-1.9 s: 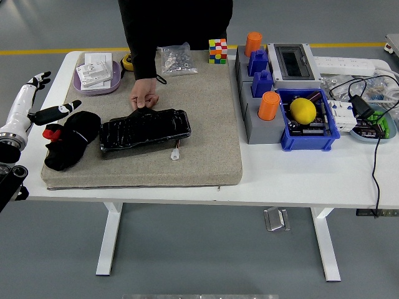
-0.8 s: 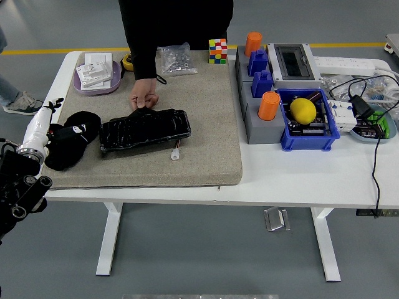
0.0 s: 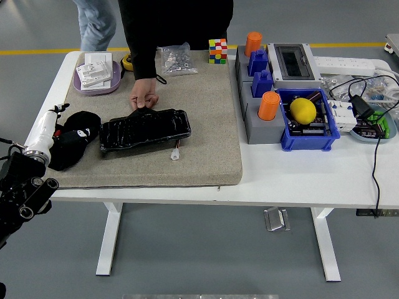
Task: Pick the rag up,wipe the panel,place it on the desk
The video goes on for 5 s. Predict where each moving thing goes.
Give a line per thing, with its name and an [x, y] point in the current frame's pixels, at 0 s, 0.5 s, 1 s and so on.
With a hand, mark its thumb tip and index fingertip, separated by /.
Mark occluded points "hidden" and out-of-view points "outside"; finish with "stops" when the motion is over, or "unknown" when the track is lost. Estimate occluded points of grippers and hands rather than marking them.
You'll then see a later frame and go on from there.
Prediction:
black rag with red clip: [72, 141] [72, 141] [72, 141] [73, 142] [70, 140] [68, 140] [66, 134] [73, 130] [81, 129] [89, 131] [104, 131]
white five-fingered robot hand: [95, 131]/[69, 105] [95, 135]/[72, 110] [91, 138]/[71, 117] [87, 136]/[67, 123] [85, 133]/[66, 120] [83, 132]/[65, 120] [80, 126]/[62, 114] [88, 123]/[68, 109] [96, 121]/[76, 107] [103, 124]/[85, 110] [118, 125]/[101, 109]
human hand with black sleeve on the right: outside outside outside [244, 17]/[246, 26] [229, 19]/[228, 32] [223, 19]/[220, 34] stops

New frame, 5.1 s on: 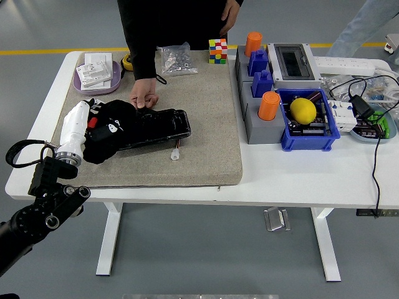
black rag with red clip: [107, 131] [123, 130] [138, 129] [150, 131] [159, 135] [163, 136] [153, 134] [141, 134] [123, 132] [109, 131] [99, 132]
white five-fingered robot hand: [122, 125]/[105, 108] [138, 125]/[123, 108] [153, 125]/[140, 106] [165, 128]/[154, 108] [174, 132]/[164, 112] [178, 134]/[169, 113] [169, 131]/[158, 111] [156, 130]/[144, 110] [138, 128]/[124, 109] [123, 126]/[108, 109] [113, 126]/[97, 109]

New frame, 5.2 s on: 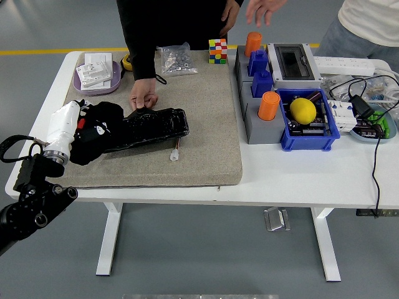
black rag with red clip: [95, 132] [94, 133] [99, 131] [115, 132] [132, 134] [147, 137] [159, 140] [167, 143] [165, 144] [148, 141] [123, 139]
glossy black panel with connector: [143, 130] [143, 130] [144, 131] [145, 133] [145, 136] [146, 139] stops
white five-fingered robot hand: [109, 126]/[93, 110] [108, 128]/[92, 111] [113, 126]/[97, 108] [129, 127]/[114, 109] [146, 130]/[133, 111] [162, 134]/[151, 114] [174, 137]/[165, 116] [182, 141]/[174, 119] [181, 142]/[173, 120] [163, 138]/[153, 118] [138, 136]/[126, 117]
human hand with black sleeve on the left: [140, 107]/[135, 110] [140, 107]/[135, 110] [141, 108]/[136, 111] [142, 109]/[135, 112] [141, 112]/[134, 114] [140, 114]/[133, 118] stops
human hand with bead bracelet: [258, 25]/[248, 22] [166, 107]/[147, 105] [166, 115]/[147, 107] [166, 113]/[149, 109] [168, 116]/[153, 110] [176, 118]/[163, 112] [192, 109]/[180, 105] [206, 65]/[201, 72] outside [301, 6]/[297, 7] outside

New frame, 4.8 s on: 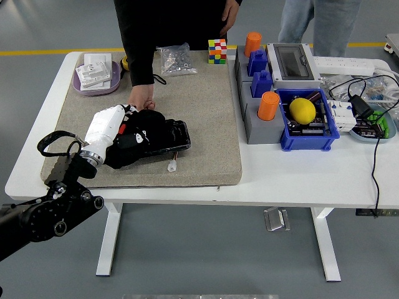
black rag with red clip: [133, 138] [111, 139] [97, 139] [89, 139] [108, 135] [132, 135] [147, 137] [161, 142] [165, 143] [154, 141] [135, 138]
white five-fingered robot hand: [148, 135]/[137, 116] [126, 136]/[112, 118] [111, 135]/[97, 118] [103, 135]/[88, 117] [123, 131]/[108, 113] [146, 132]/[134, 113] [162, 135]/[152, 115] [176, 141]/[167, 120] [180, 142]/[172, 121] [168, 140]/[159, 119] [150, 136]/[139, 116]

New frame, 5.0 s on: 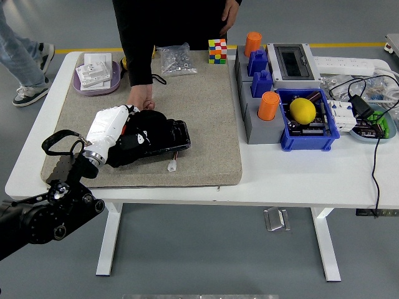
black rag with red clip: [135, 138] [118, 138] [99, 140] [76, 142] [64, 145] [65, 146] [68, 143] [68, 140] [67, 143] stops
white five-fingered robot hand: [150, 136]/[139, 116] [132, 135]/[120, 116] [113, 136]/[100, 119] [90, 136]/[76, 119] [77, 138]/[63, 121] [78, 140]/[63, 124] [82, 136]/[66, 122] [82, 132]/[67, 118] [82, 135]/[66, 121] [85, 131]/[68, 113] [84, 129]/[65, 109]
human hand with black sleeve on the right: [223, 19]/[220, 34] [223, 20]/[220, 34] [224, 19]/[221, 34] [224, 19]/[221, 34] [223, 19]/[220, 34] [223, 19]/[220, 34] [223, 19]/[220, 34] [224, 21]/[221, 34] [228, 30]/[227, 38] [228, 29]/[226, 36] [227, 27]/[225, 34]

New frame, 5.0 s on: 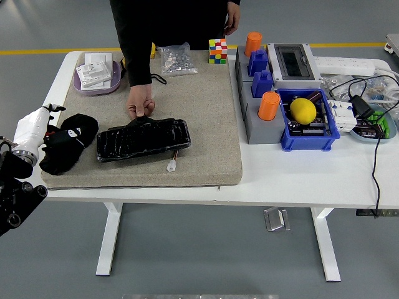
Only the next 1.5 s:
white five-fingered robot hand: [84, 129]/[65, 109] [78, 100]/[58, 83] [56, 71]/[45, 65] [39, 66]/[42, 69]

